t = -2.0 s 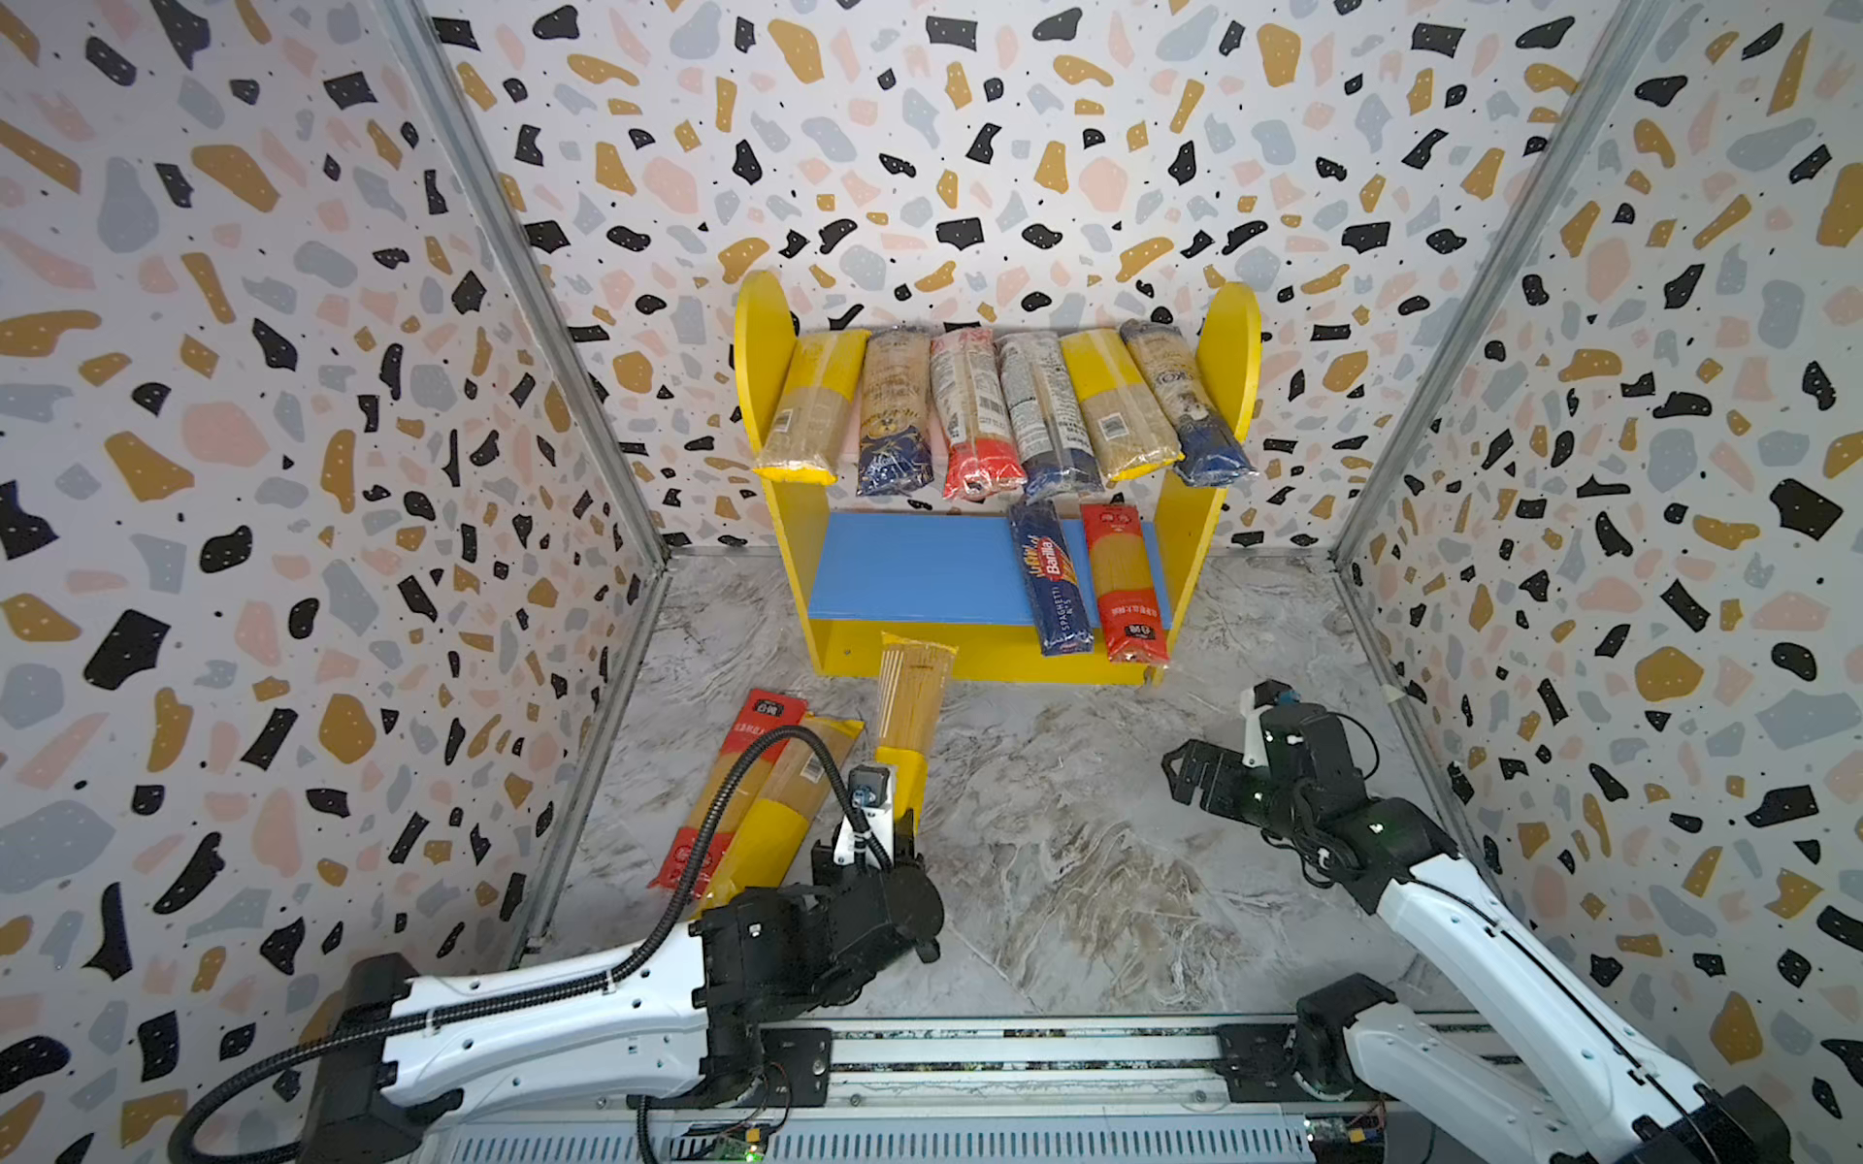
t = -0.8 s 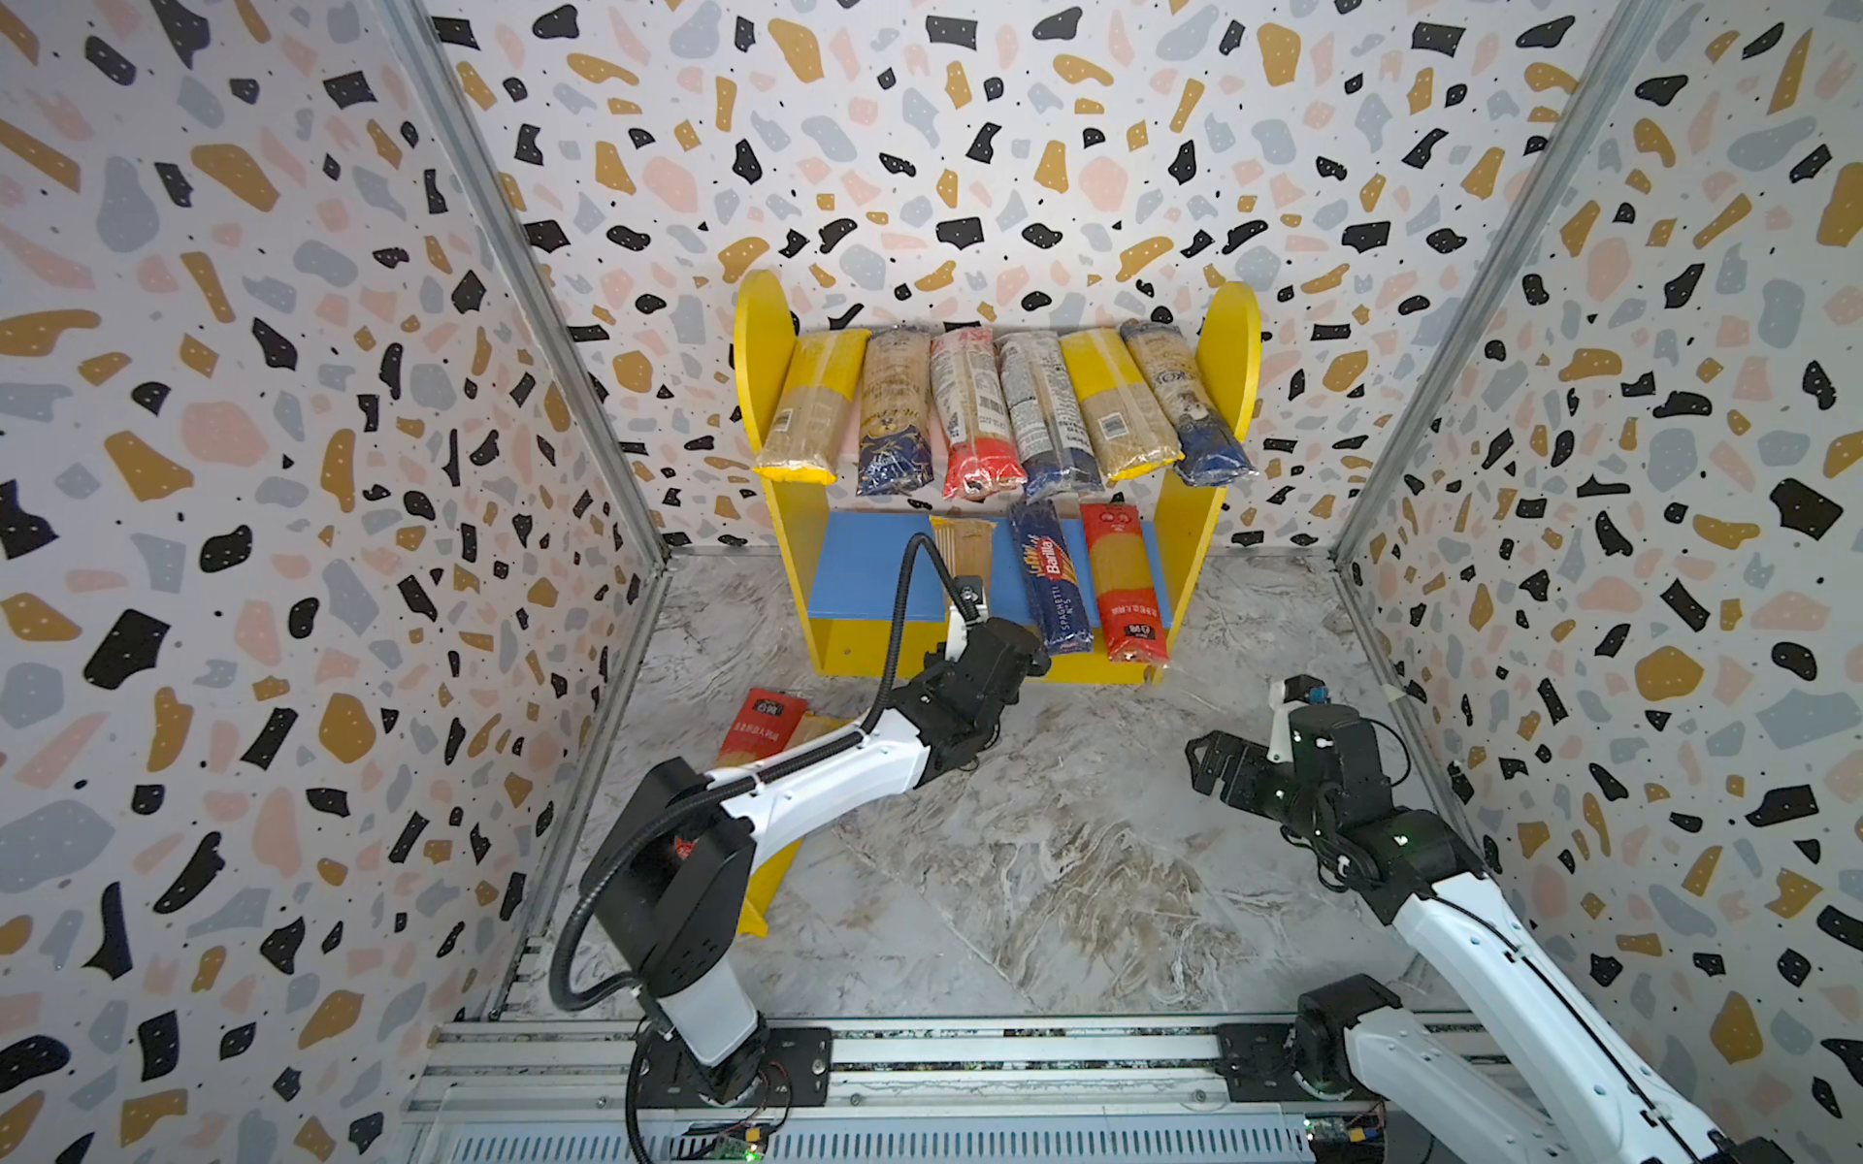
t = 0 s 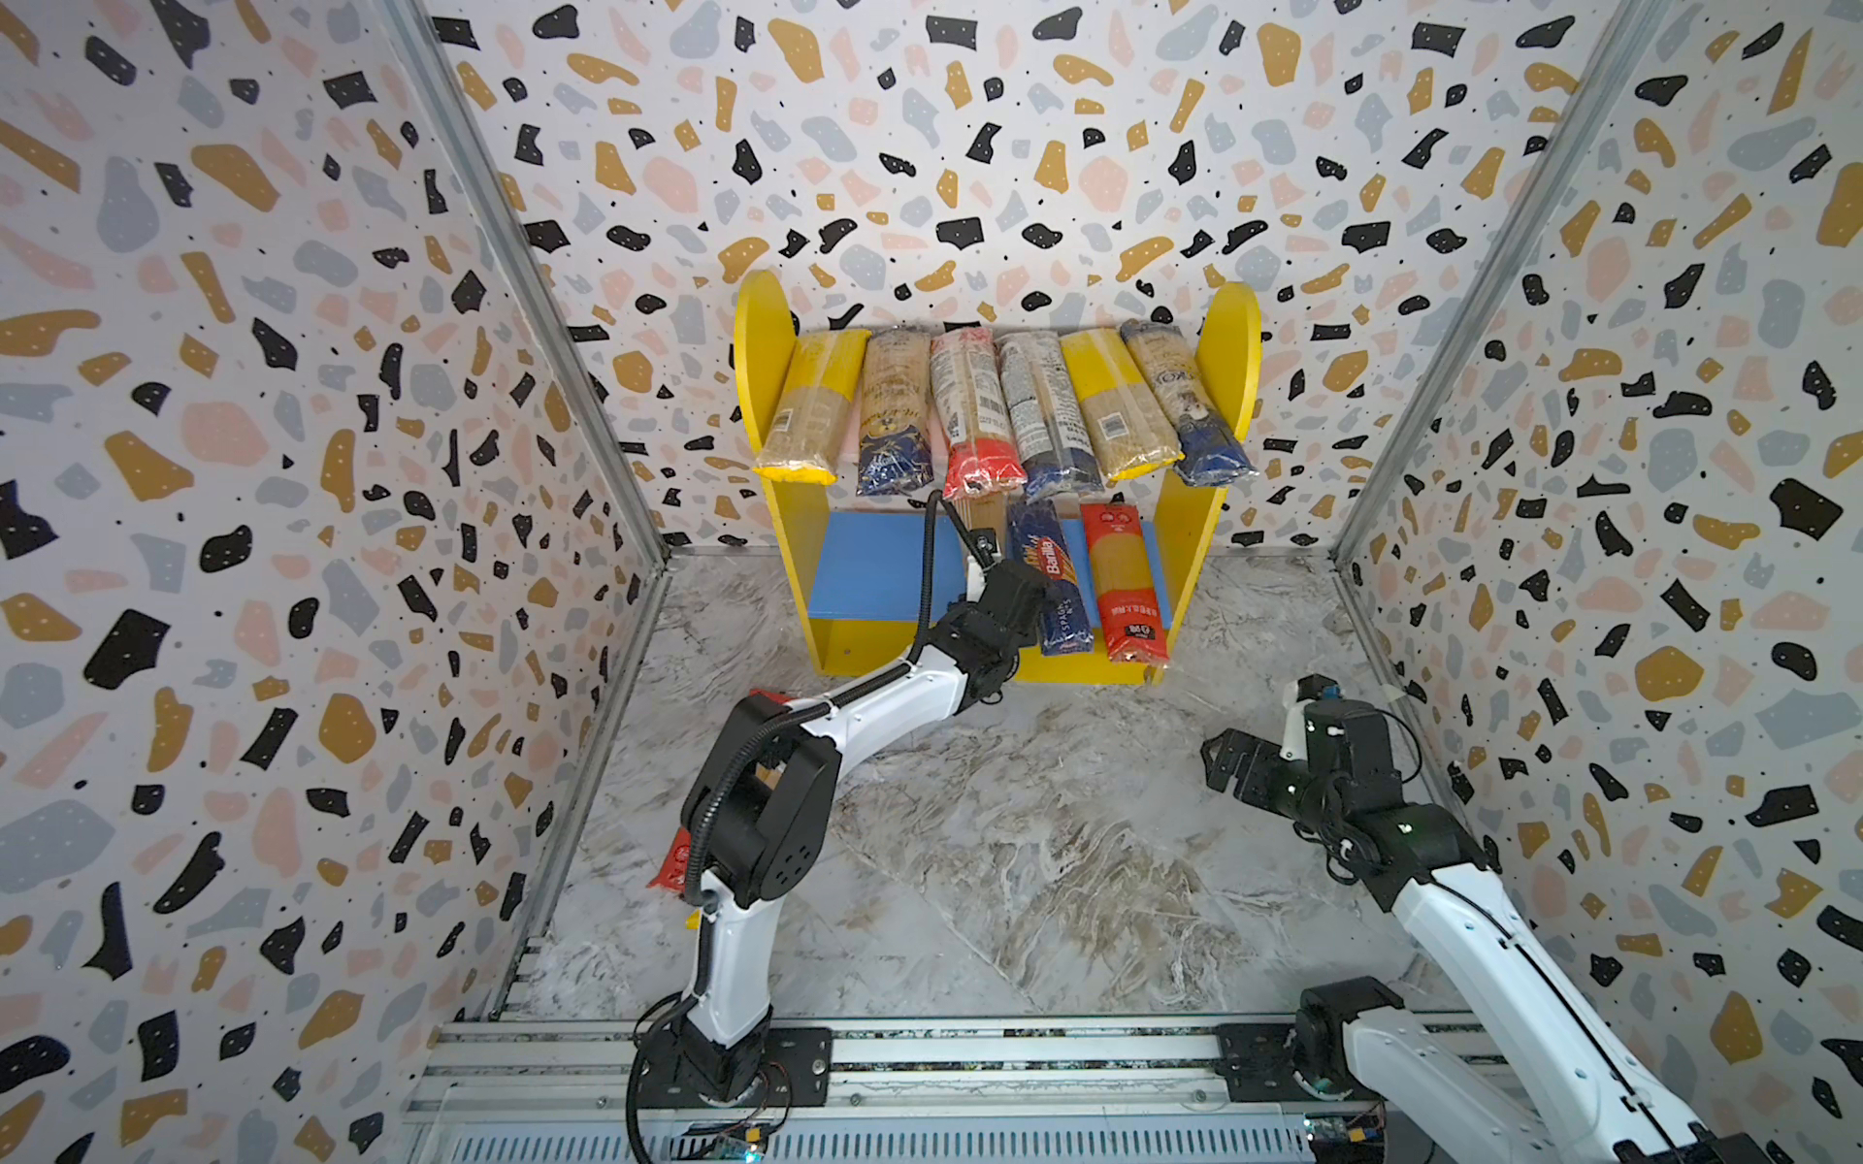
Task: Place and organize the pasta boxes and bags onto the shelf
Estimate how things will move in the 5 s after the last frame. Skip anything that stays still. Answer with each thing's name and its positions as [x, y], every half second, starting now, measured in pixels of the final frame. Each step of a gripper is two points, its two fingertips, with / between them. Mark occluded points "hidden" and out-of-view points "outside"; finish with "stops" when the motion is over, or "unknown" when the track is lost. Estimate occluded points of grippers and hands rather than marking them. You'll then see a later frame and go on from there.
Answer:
yellow spaghetti bag: [780, 815] [780, 815] [780, 815] [780, 815] [780, 815] [795, 809] [841, 794] [850, 792] stops
robot's left gripper: [985, 599]/[1006, 596] [969, 582]/[1032, 573] [935, 655]/[1003, 652] [789, 781]/[865, 758] [734, 849]/[802, 806] [752, 845]/[812, 807] [811, 826]/[862, 798] [810, 815]/[875, 783] [810, 842]/[876, 813] [825, 825]/[886, 803] [828, 825]/[890, 807]
robot's right gripper: [1210, 746]/[1276, 770] [1204, 746]/[1270, 769] [1205, 746]/[1269, 768] [1174, 763]/[1237, 779] stops

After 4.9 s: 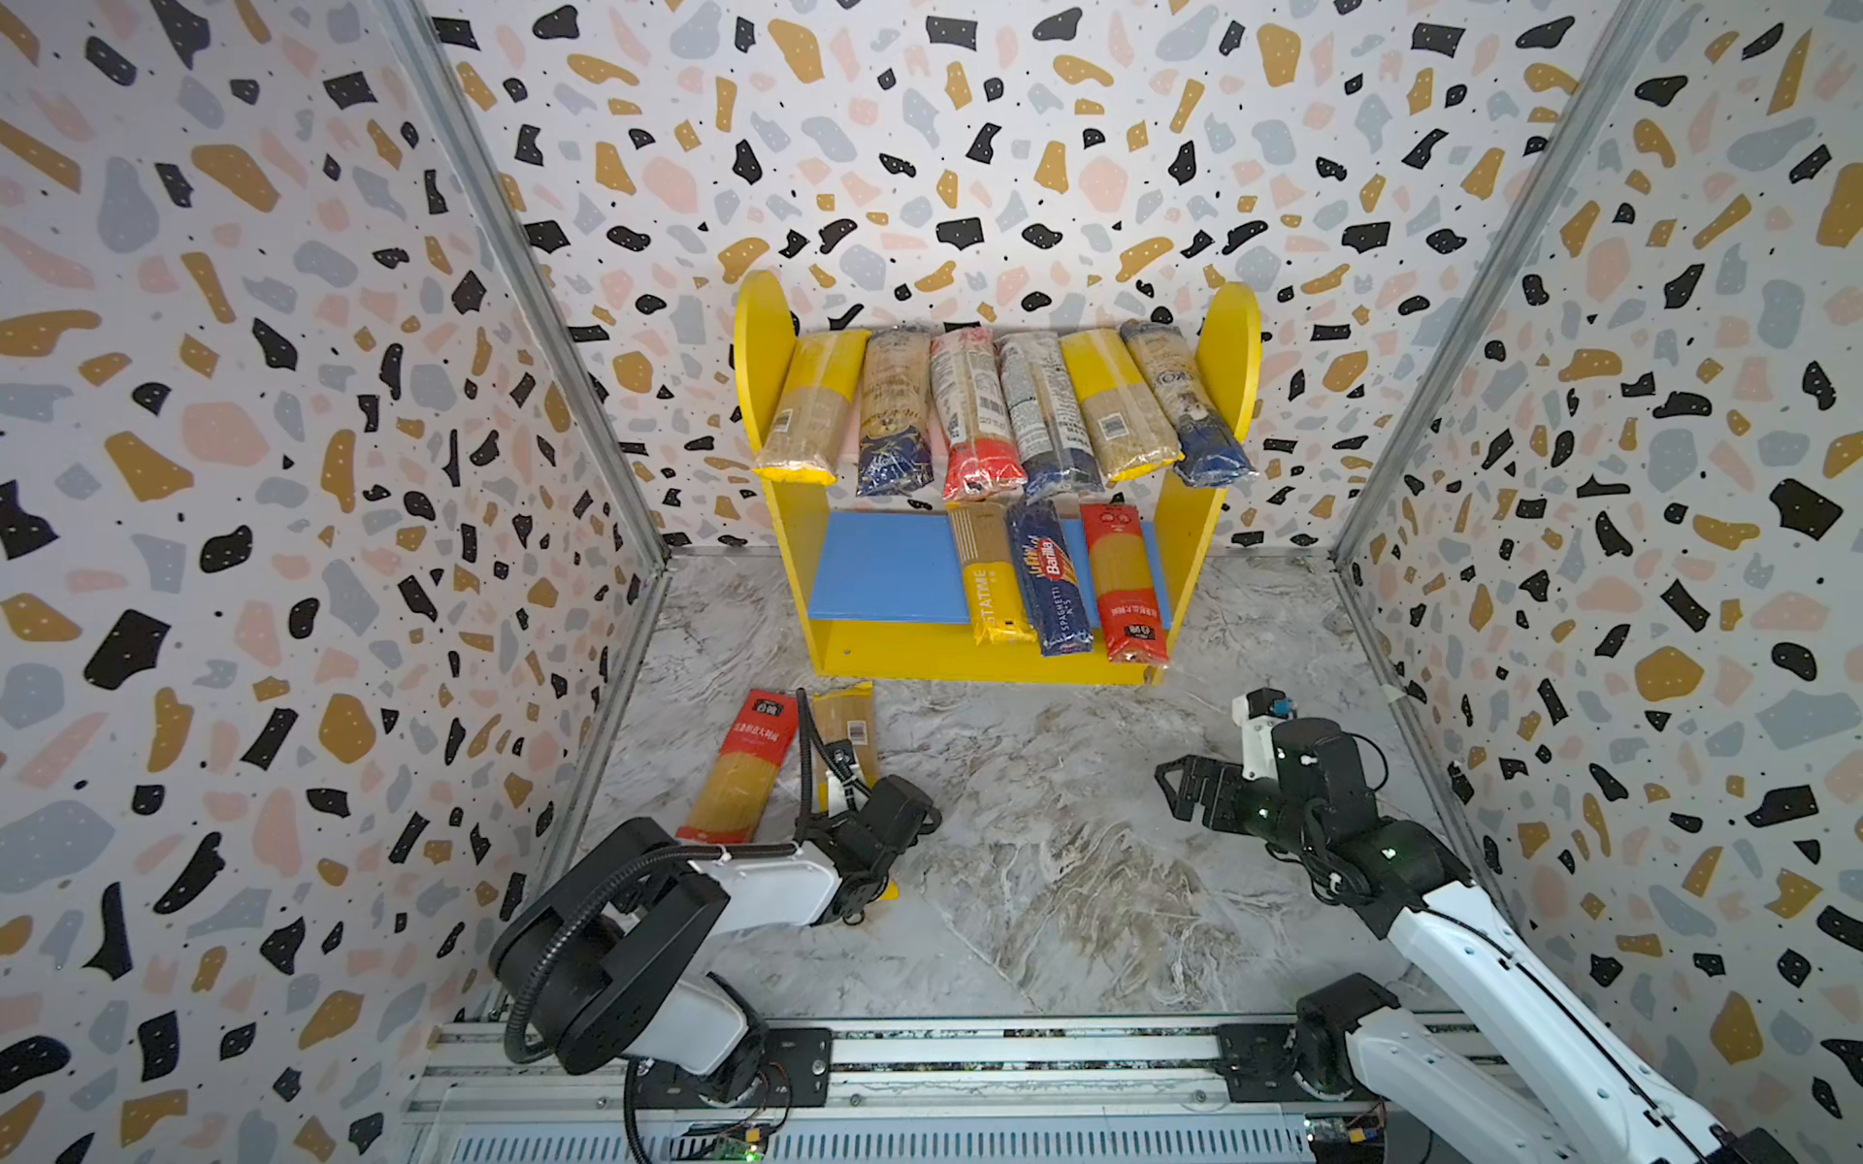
yellow spaghetti bag: [853, 792] [868, 779] [865, 795] [853, 797] [877, 741] [921, 662] [933, 602] [928, 583] stops
robot's left gripper: [828, 825]/[891, 806] [851, 817]/[874, 810] [868, 818]/[882, 814] [833, 840]/[848, 838] [851, 765]/[867, 763] [906, 681]/[922, 681] [917, 628]/[931, 628] [916, 594]/[930, 594] [907, 579]/[947, 575] [904, 585]/[949, 580] [898, 601]/[948, 597]

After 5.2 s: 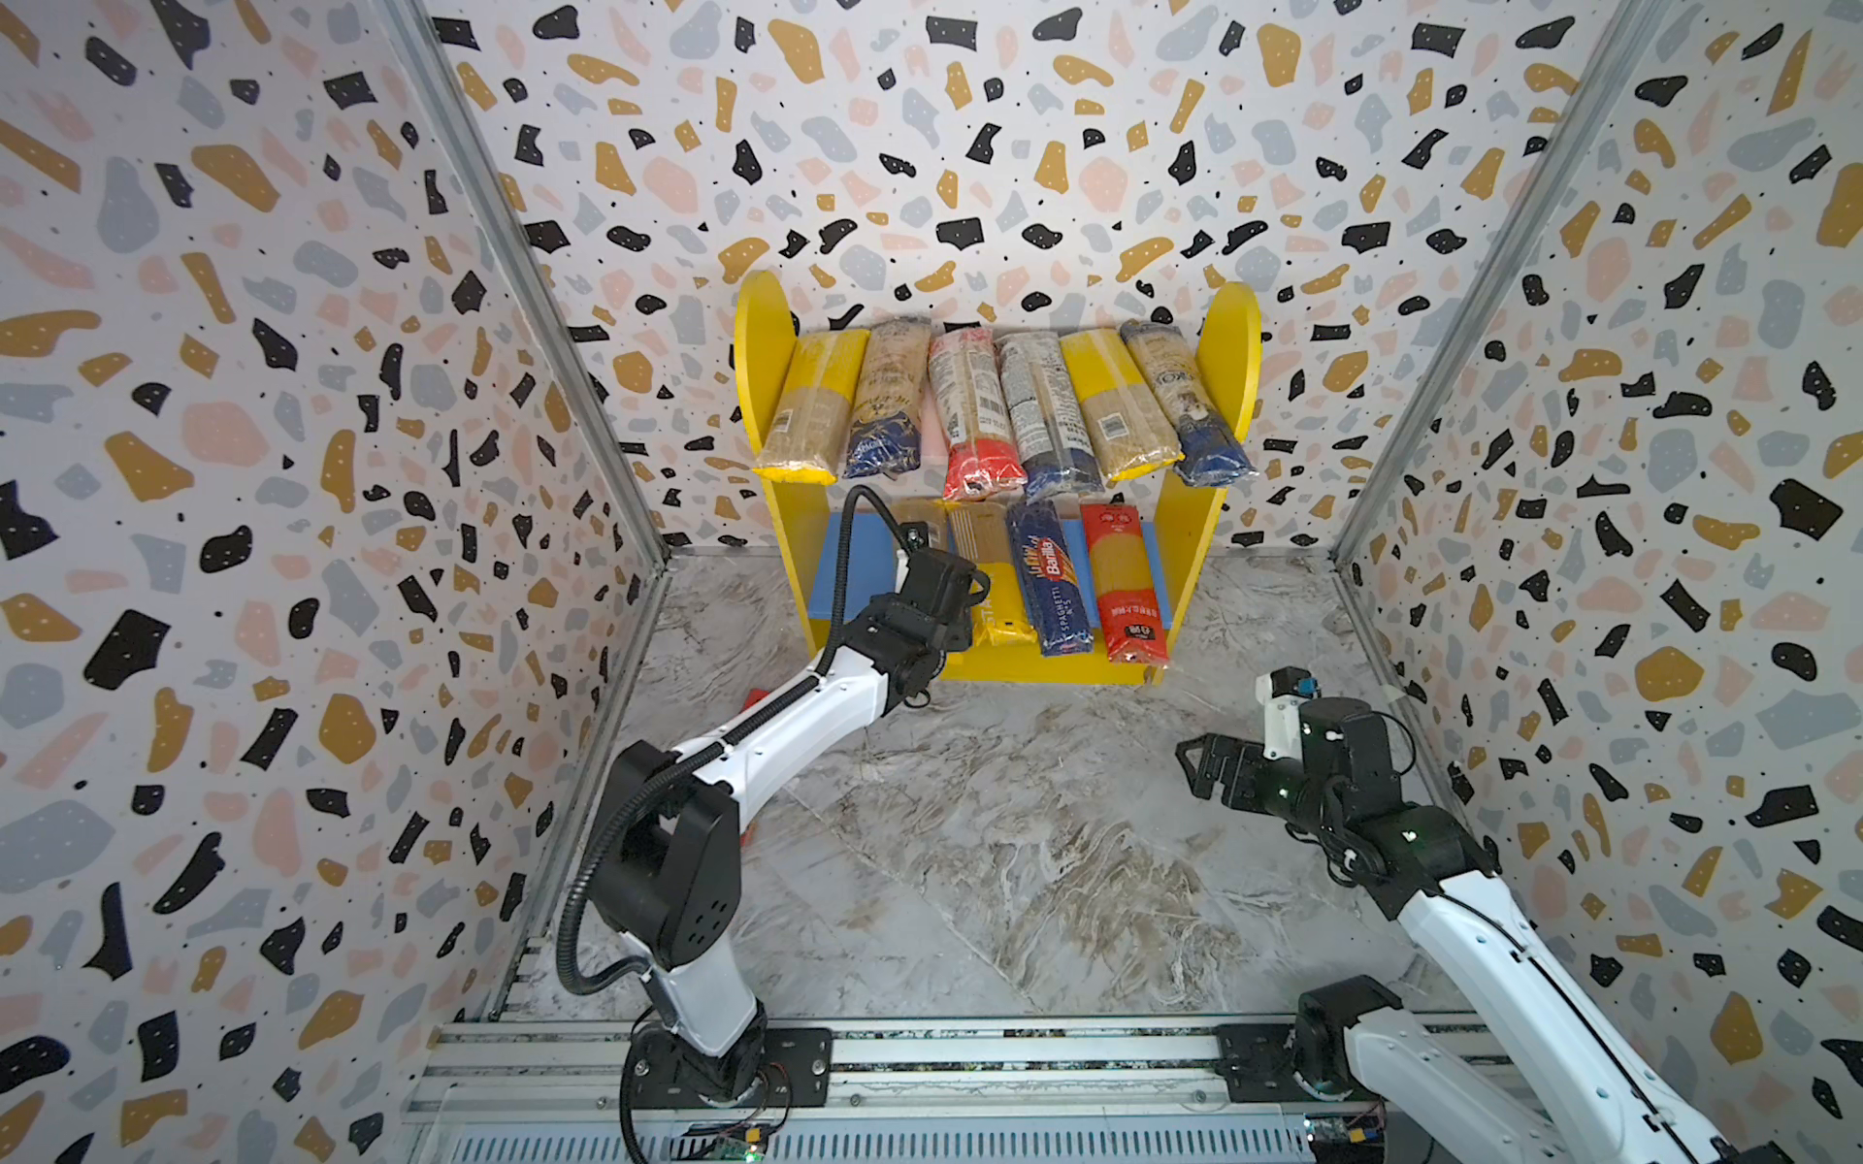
red spaghetti bag: [731, 789] [731, 789] [731, 789] [736, 794] [739, 794] [769, 783] [792, 774] stops
robot's left gripper: [901, 608]/[952, 604] [853, 688]/[910, 681] [737, 795]/[800, 769] [682, 822]/[743, 779] [699, 818]/[756, 777] [749, 809]/[803, 775] [776, 817]/[837, 781] [772, 836]/[837, 797] [781, 826]/[844, 789] [794, 815]/[840, 790] [814, 809]/[832, 800]

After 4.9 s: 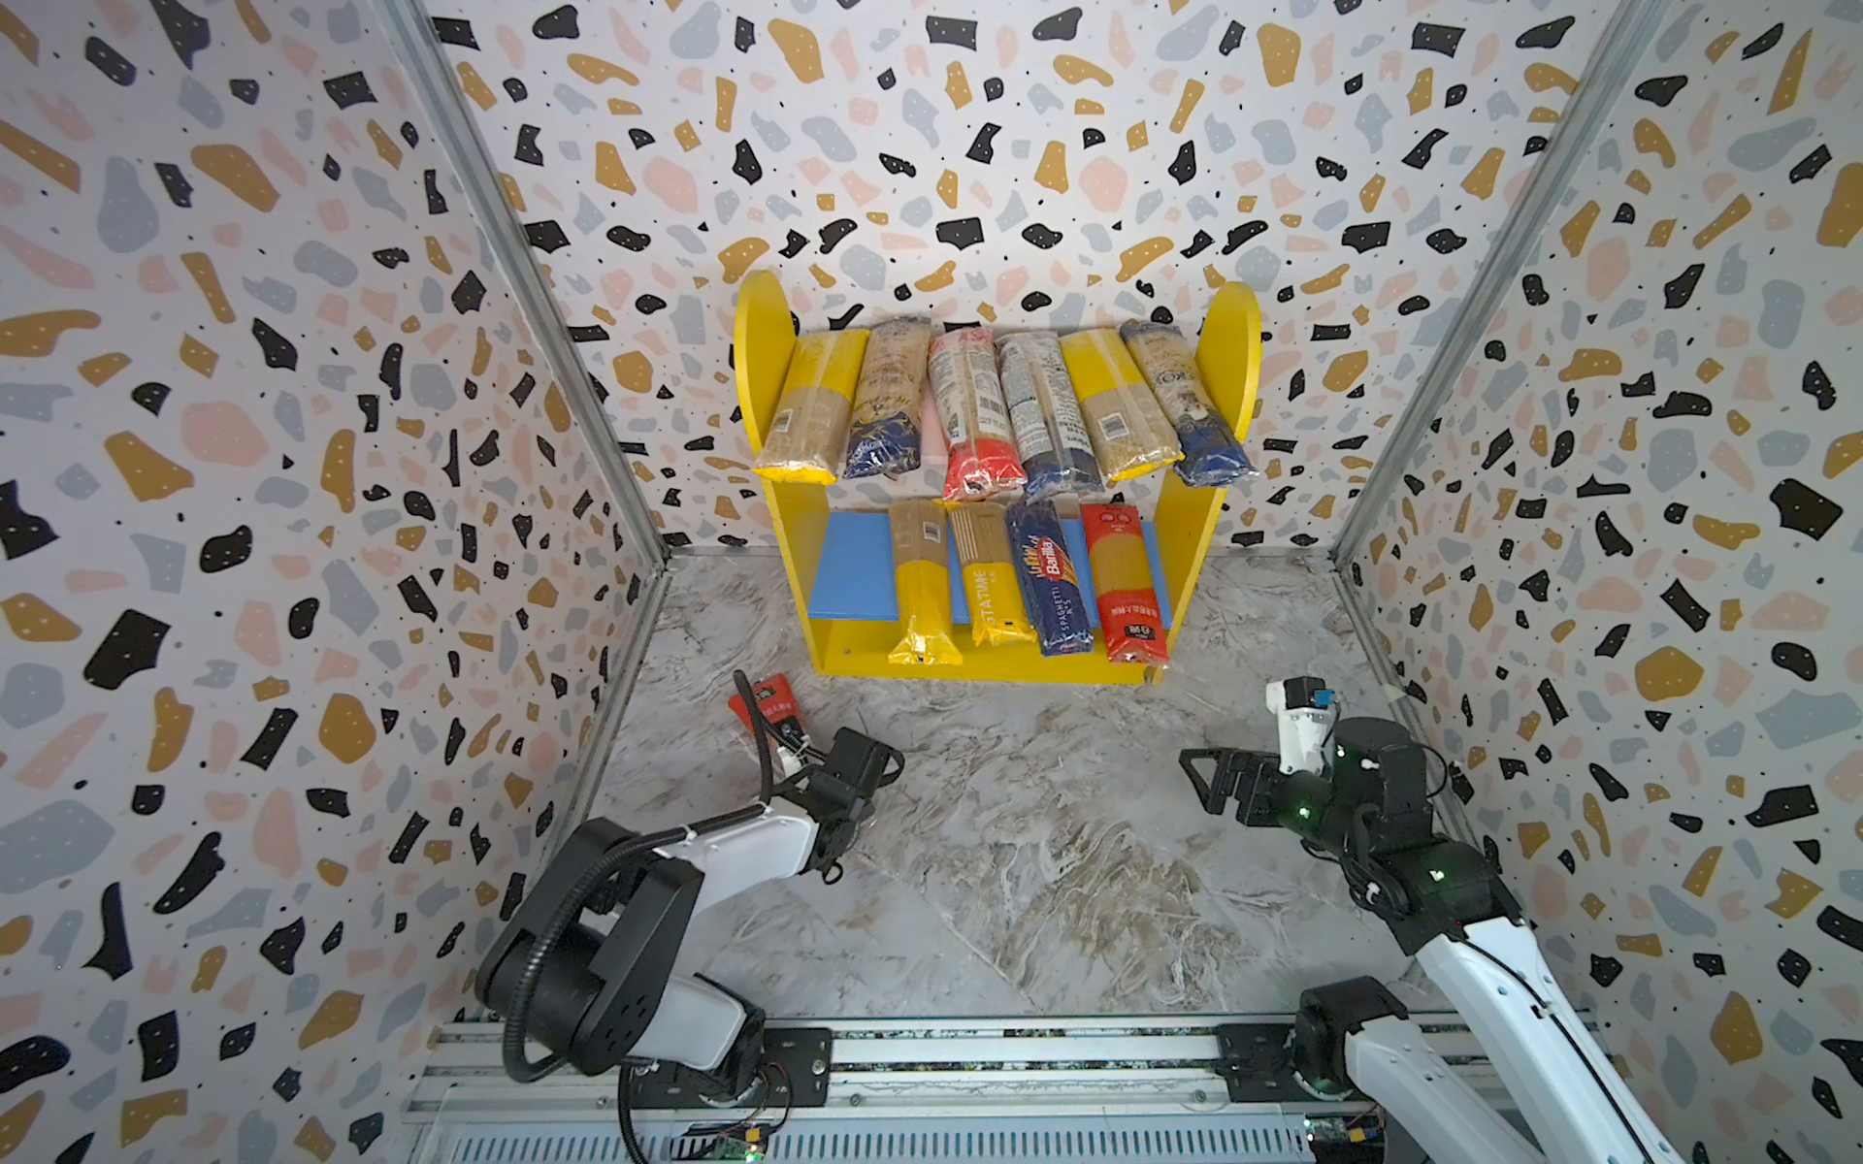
red spaghetti bag: [801, 768] [806, 780] [811, 784] [821, 762] [839, 717] [858, 673] [868, 629] [870, 585] [859, 562] stops
robot's left gripper: [814, 806]/[831, 796] [819, 839]/[835, 832] [809, 827]/[824, 822] [815, 821]/[830, 818] [825, 795]/[840, 793] [856, 730]/[871, 730] [867, 667]/[882, 668] [866, 616]/[880, 617] [850, 600]/[863, 600] [844, 587]/[868, 587] [816, 581]/[887, 574]
robot's right gripper: [1186, 754]/[1246, 759] [1178, 754]/[1236, 759] [1174, 744]/[1230, 748] [1173, 742]/[1229, 746] [1173, 742]/[1228, 746] [1175, 741]/[1231, 744] [1180, 742]/[1237, 746] [1186, 732]/[1246, 736] [1188, 710]/[1251, 716] stops

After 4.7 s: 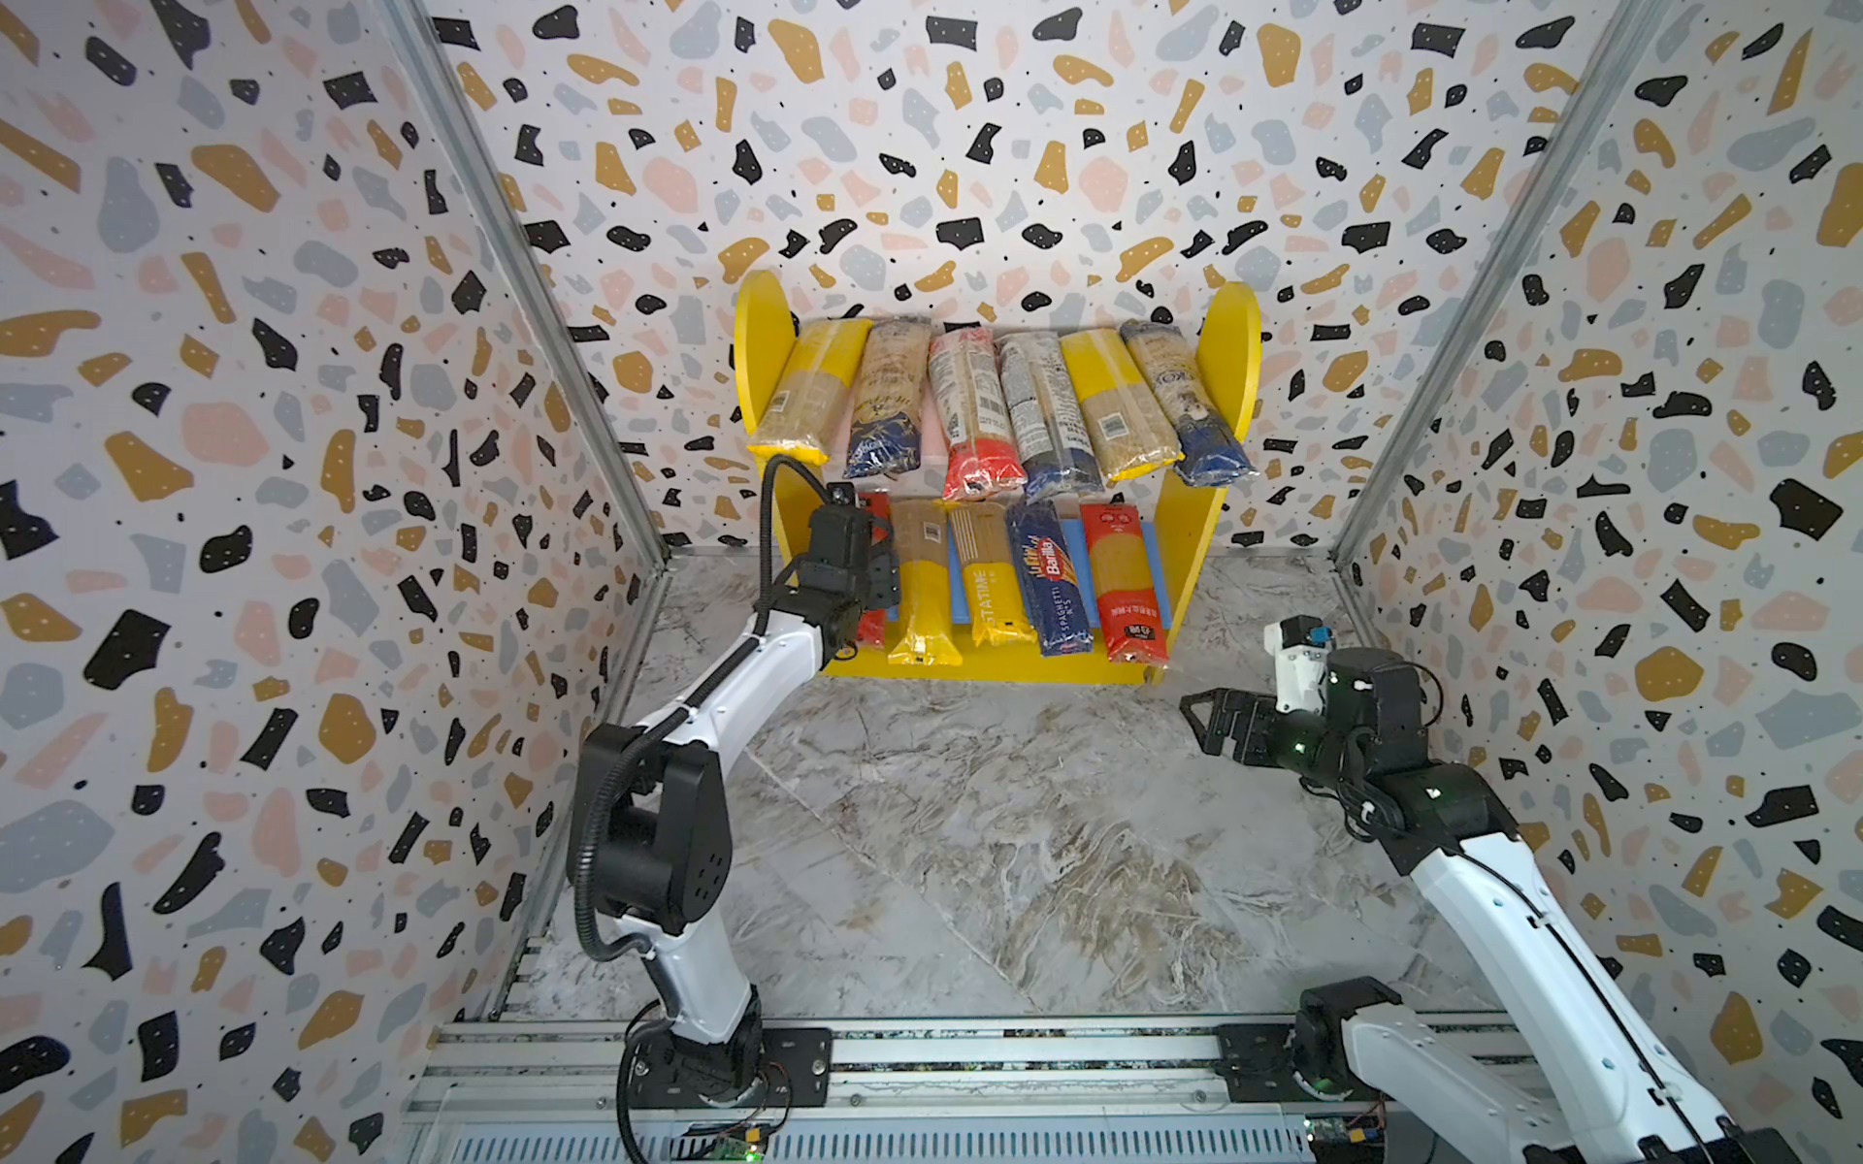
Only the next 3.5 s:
robot's left gripper: [828, 568]/[883, 565] [814, 607]/[887, 601] [791, 694]/[871, 690] [735, 749]/[816, 732] [706, 771]/[787, 746] [688, 769]/[766, 740] [679, 753]/[754, 724] [686, 749]/[761, 722]
robot's right gripper: [1187, 701]/[1251, 709] [1184, 708]/[1247, 715] [1194, 734]/[1261, 742] [1184, 736]/[1258, 731] [1221, 723]/[1297, 729] [1226, 720]/[1301, 725] stops

